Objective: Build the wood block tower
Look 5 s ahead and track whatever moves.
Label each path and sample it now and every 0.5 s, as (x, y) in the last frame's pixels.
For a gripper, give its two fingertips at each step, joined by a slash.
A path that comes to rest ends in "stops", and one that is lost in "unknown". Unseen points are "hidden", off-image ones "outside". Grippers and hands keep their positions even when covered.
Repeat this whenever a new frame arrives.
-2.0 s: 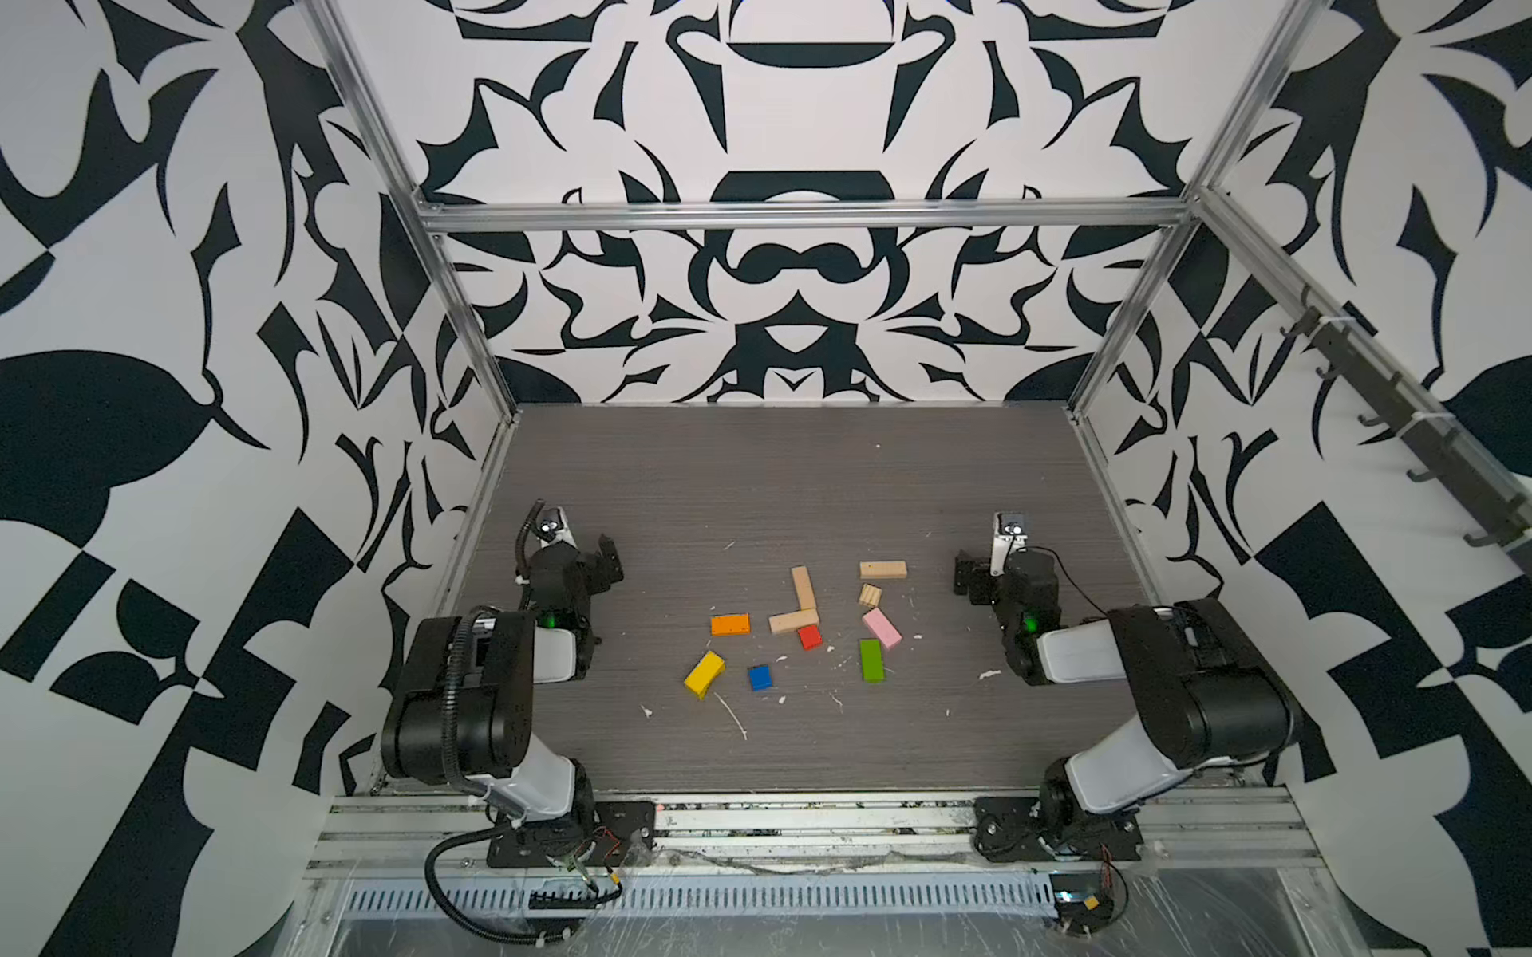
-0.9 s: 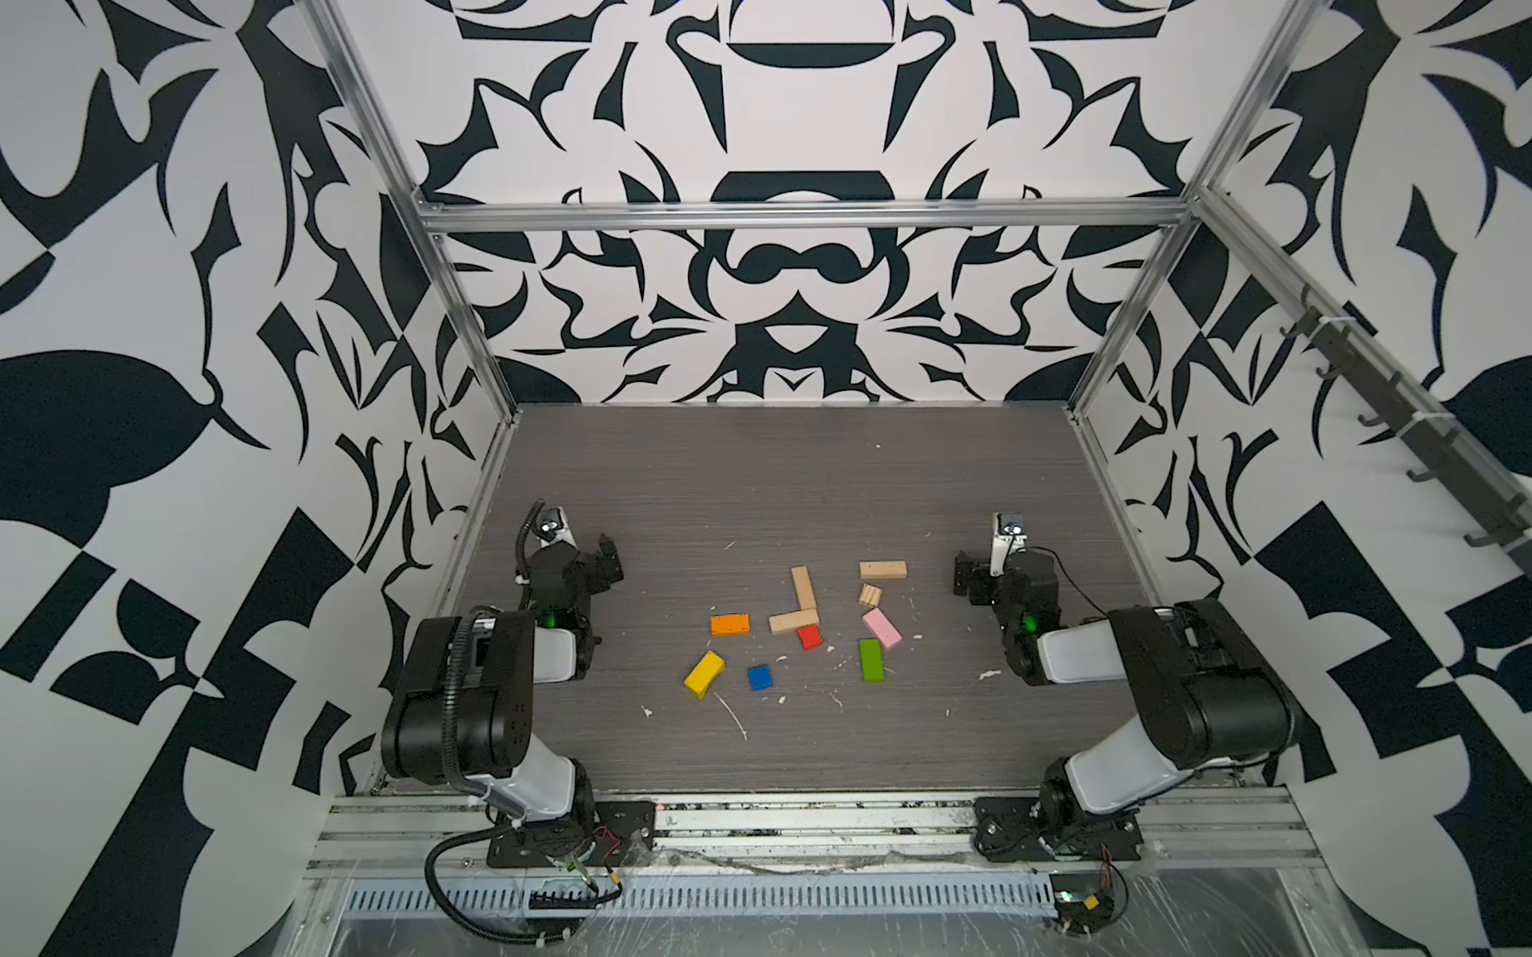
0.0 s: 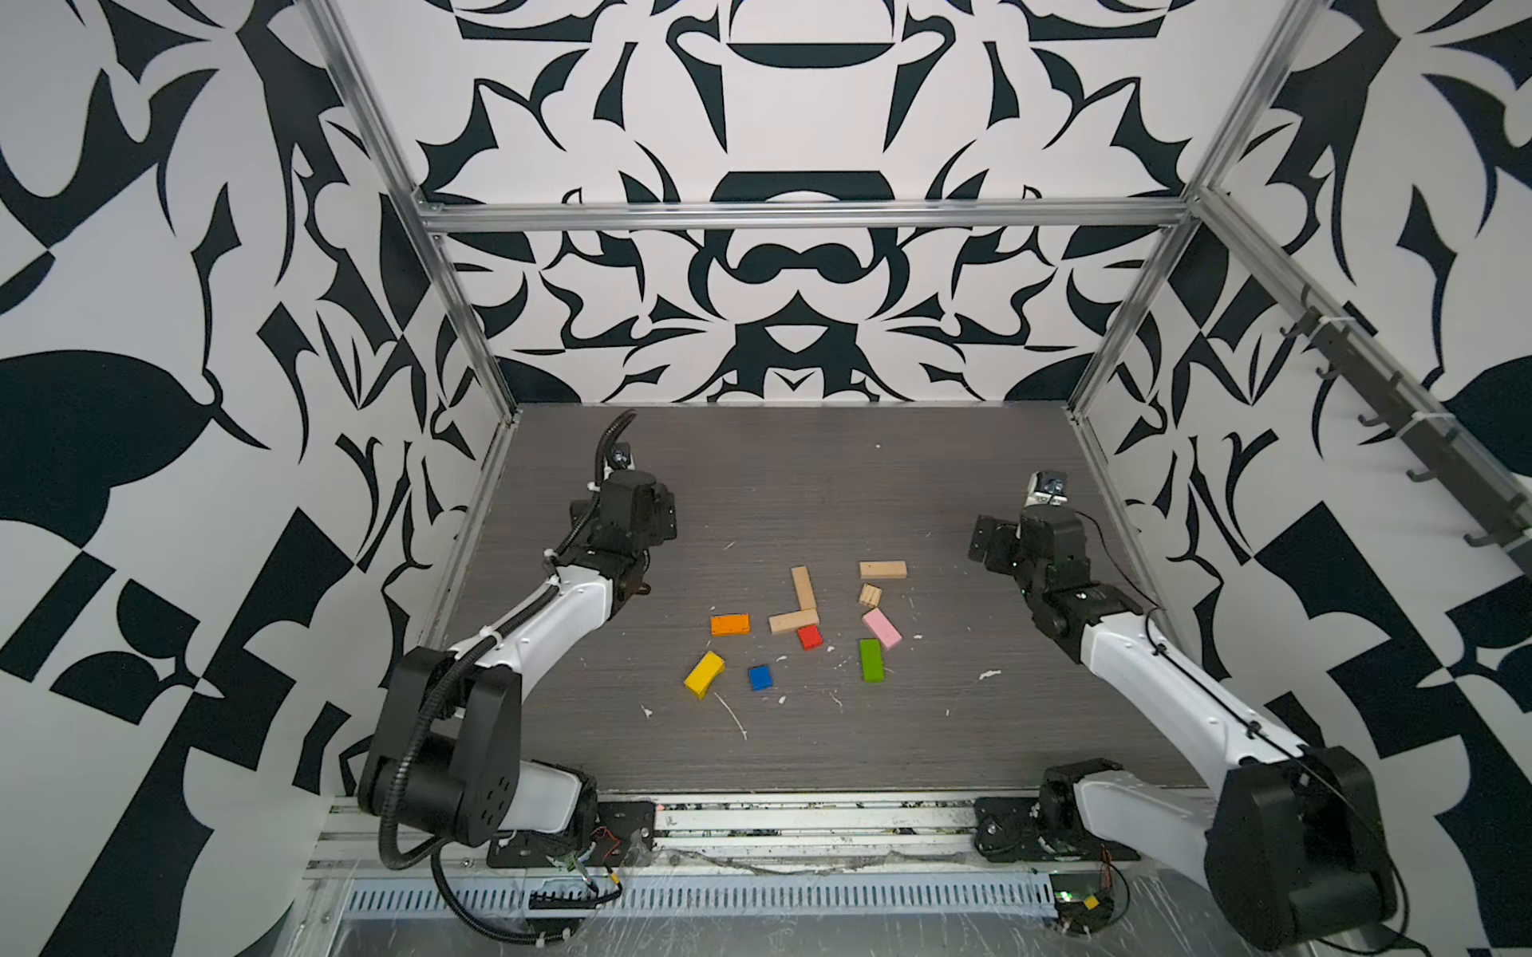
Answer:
robot's left gripper: (592, 505)/(655, 499) (651, 520)/(711, 514) (710, 557)/(764, 555) (762, 563)/(810, 566) (787, 565)/(830, 566) (810, 562)/(852, 562) (818, 572)/(859, 572) (802, 575)/(844, 575) (781, 575)/(824, 573) (763, 575)/(819, 574) (753, 576)/(806, 582)
robot's right gripper: (983, 522)/(1048, 535) (939, 549)/(1002, 553) (888, 590)/(947, 577) (868, 618)/(922, 596) stops

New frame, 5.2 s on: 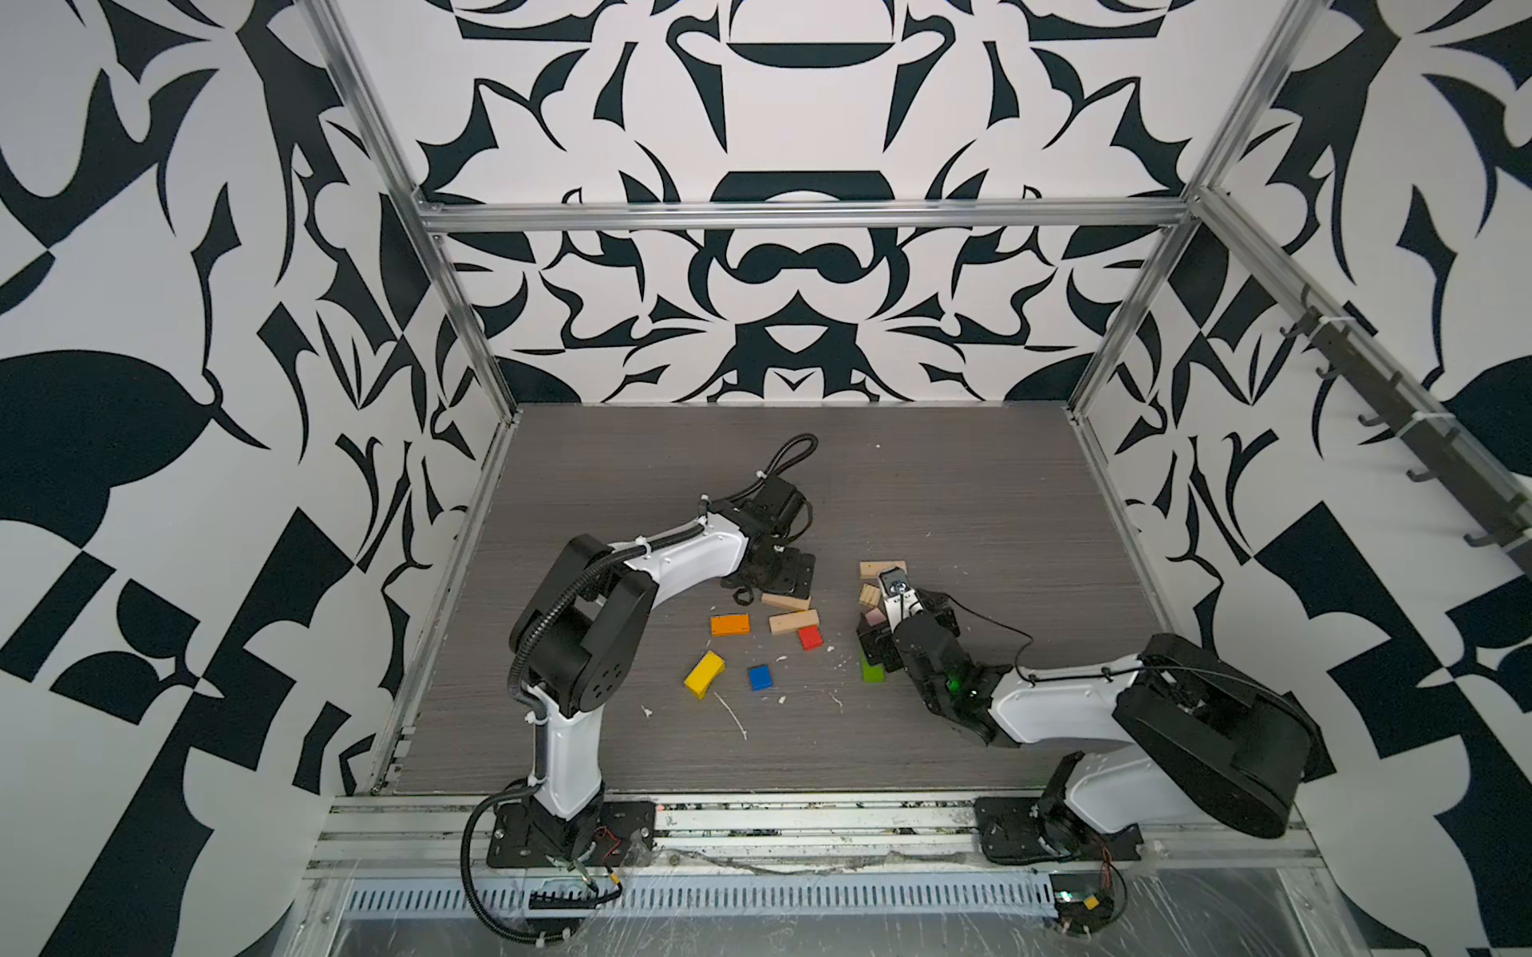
long plain wood block: (785, 601) (788, 601) hidden hidden hidden hidden hidden hidden hidden (740, 545) (740, 545)
robot's left gripper: (753, 580)/(806, 587) (760, 585)/(814, 596) (761, 590)/(809, 602) (761, 591)/(806, 600) (748, 582)/(792, 586) (735, 576)/(779, 576) (718, 557)/(761, 556) (722, 545)/(765, 544) (717, 544)/(771, 542) (708, 548)/(763, 545) (728, 553)/(786, 547)
robot's right gripper: (864, 614)/(918, 592) (863, 613)/(918, 592) (862, 614)/(916, 592) (860, 611)/(913, 589) (843, 581)/(901, 563) (860, 588)/(925, 580) (853, 583)/(917, 573) (846, 576)/(910, 561) (848, 572)/(912, 559) (851, 580)/(912, 565) (860, 590)/(921, 577)

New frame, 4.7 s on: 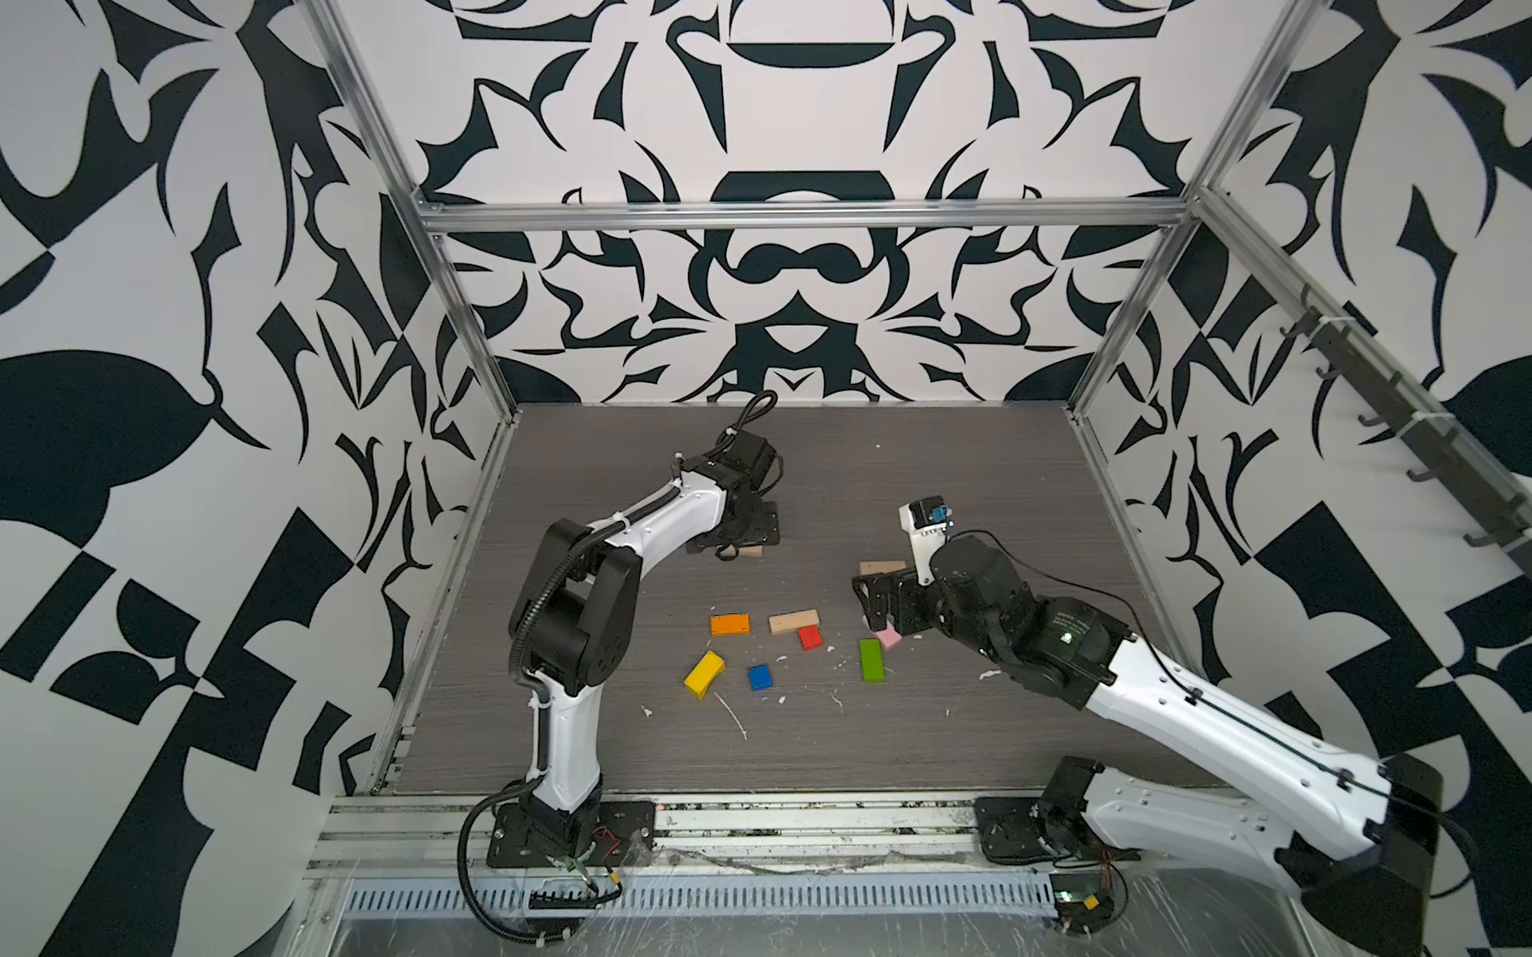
long plain wood block: (792, 620) (792, 620) (792, 620) (792, 620) hidden hidden hidden hidden (732, 577) stops
robot's left gripper: (709, 542)/(766, 536) (747, 574)/(806, 568) (759, 611)/(815, 599) (766, 621)/(819, 606) (766, 626)/(817, 613) (768, 625)/(819, 614) (771, 623)/(817, 614) (760, 609)/(806, 602) (728, 579)/(774, 574) (712, 577)/(755, 575) (702, 575)/(756, 573)
robot's right gripper: (854, 581)/(916, 566) (864, 598)/(924, 583) (873, 616)/(932, 595) (880, 624)/(938, 600) (878, 631)/(934, 605) (880, 636)/(935, 610) (883, 640)/(938, 615) (883, 640)/(938, 615) (859, 626)/(914, 604) (836, 606)/(892, 589) (829, 604)/(885, 587)

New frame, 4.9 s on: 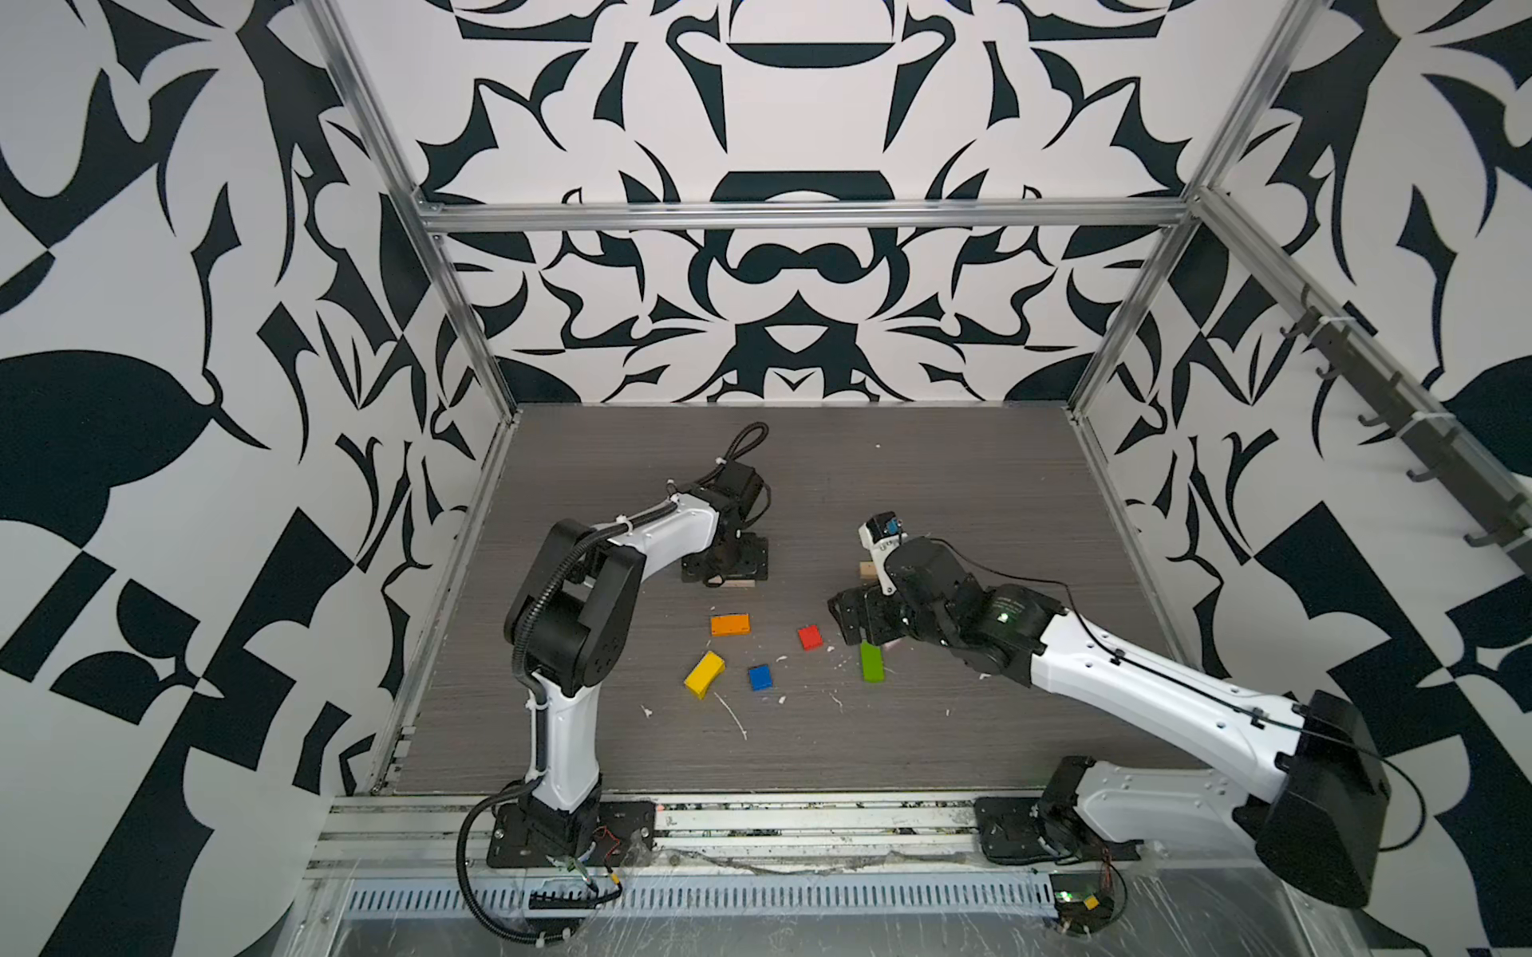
robot's left gripper: (705, 574)/(756, 573) (709, 579)/(759, 577) (710, 580)/(755, 578) (715, 569)/(759, 570) (714, 563)/(758, 564) (716, 558)/(760, 559) (716, 556)/(762, 558) (711, 555)/(766, 557) (707, 557)/(762, 559) (721, 533)/(778, 534) (783, 537)/(841, 530)
robot's right gripper: (830, 606)/(886, 588) (819, 596)/(875, 578) (815, 591)/(872, 573) (817, 593)/(873, 574) (817, 592)/(874, 573) (818, 591)/(874, 572) (818, 591)/(874, 572) (818, 591)/(874, 572) (818, 591)/(874, 572) (838, 578)/(897, 559) (859, 589)/(919, 572)

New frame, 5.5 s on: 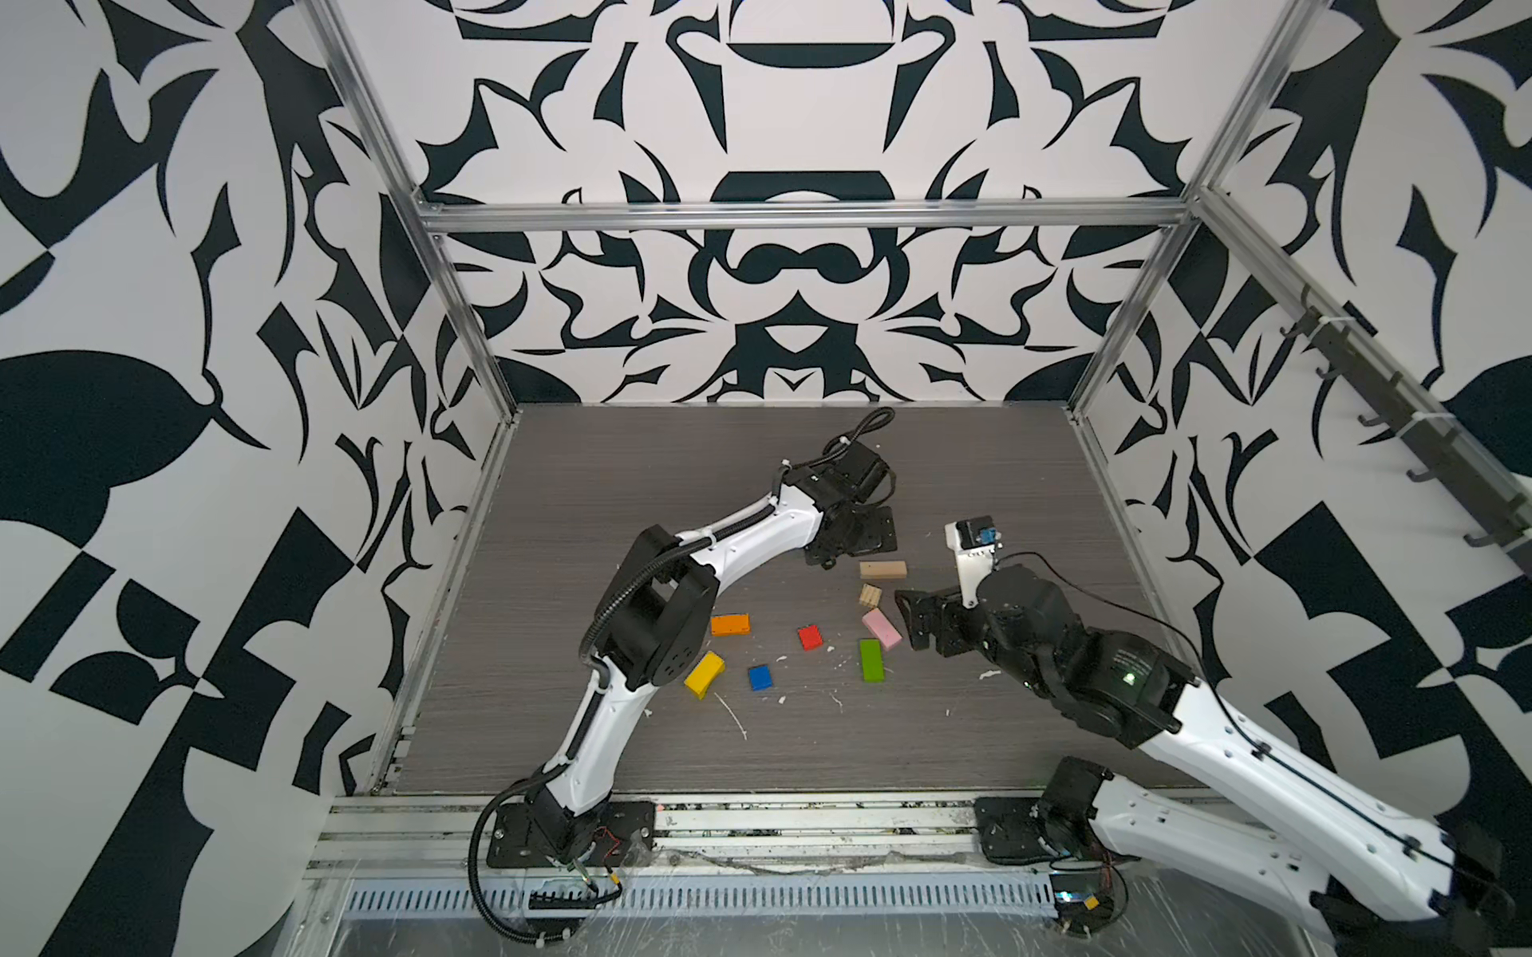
robot's left gripper: (832, 552)/(887, 542) (853, 550)/(907, 542) (855, 560)/(909, 556) (852, 566)/(906, 564) (838, 571)/(890, 572) (840, 572)/(888, 574) (832, 568)/(887, 574) (839, 567)/(885, 575) (829, 572)/(874, 580) (795, 576)/(841, 583) (743, 583)/(790, 587)
robot's right gripper: (896, 594)/(960, 578) (923, 605)/(988, 589) (945, 619)/(1010, 604) (954, 624)/(1019, 609) (954, 624)/(1018, 610) (951, 625)/(1015, 610) (953, 624)/(1017, 610) (955, 626)/(1020, 612) (952, 625)/(1016, 611) (909, 633)/(965, 617) (882, 620)/(939, 609)

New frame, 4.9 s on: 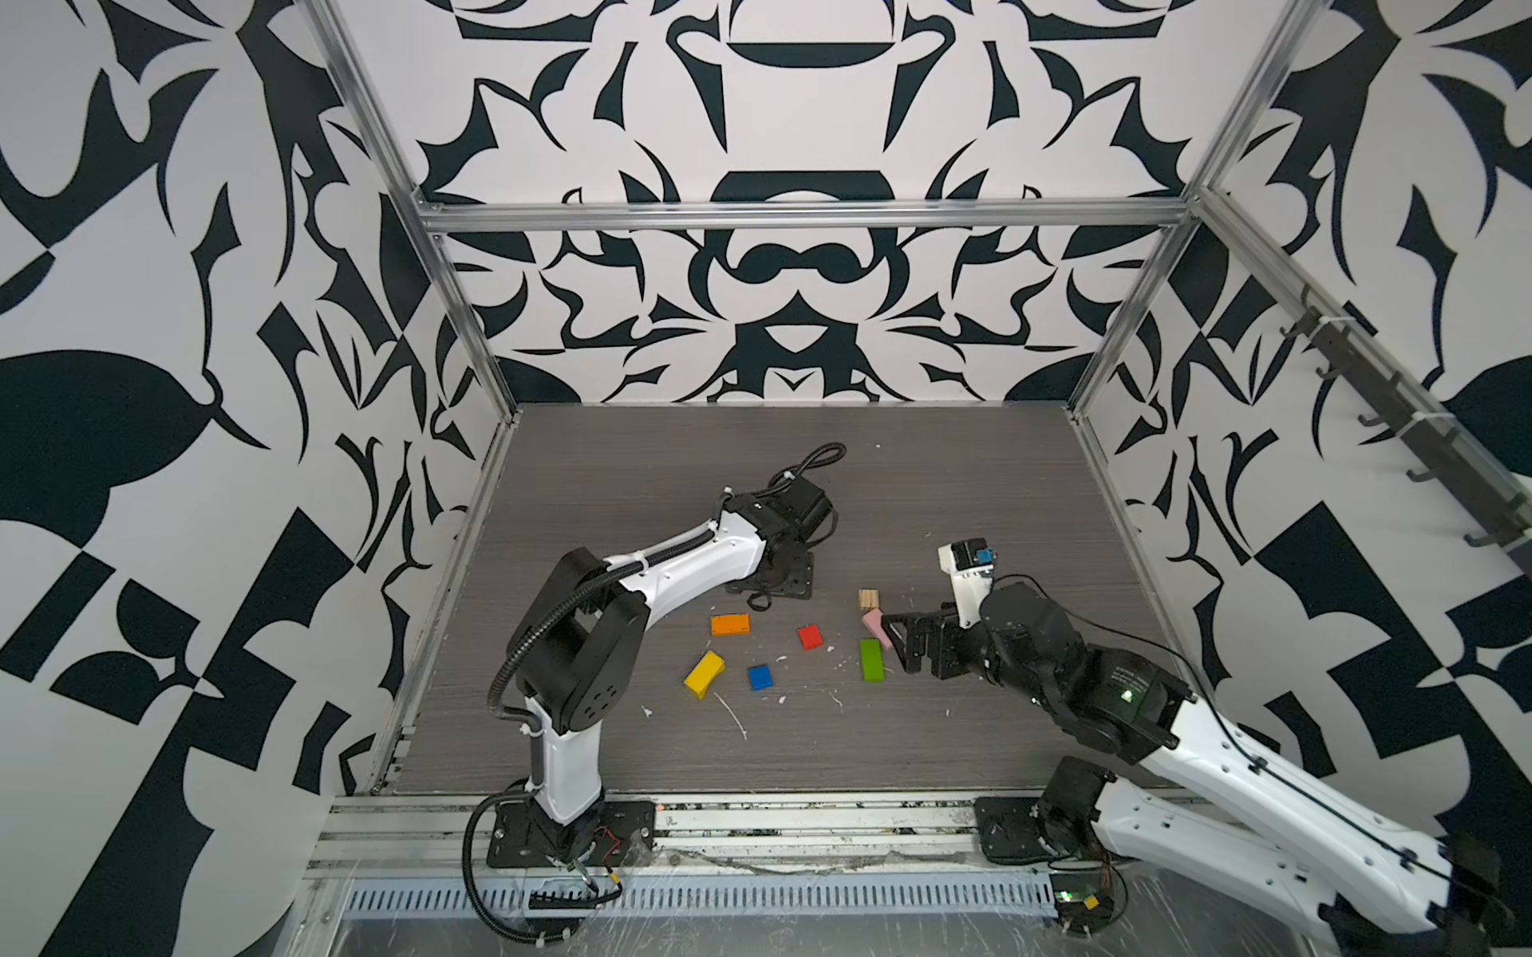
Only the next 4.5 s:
robot's left gripper: (749, 582)/(797, 585) (731, 582)/(779, 585) (710, 582)/(756, 583) (712, 576)/(758, 579) (714, 582)/(759, 584) (714, 577)/(758, 580) (714, 569)/(758, 571) stops

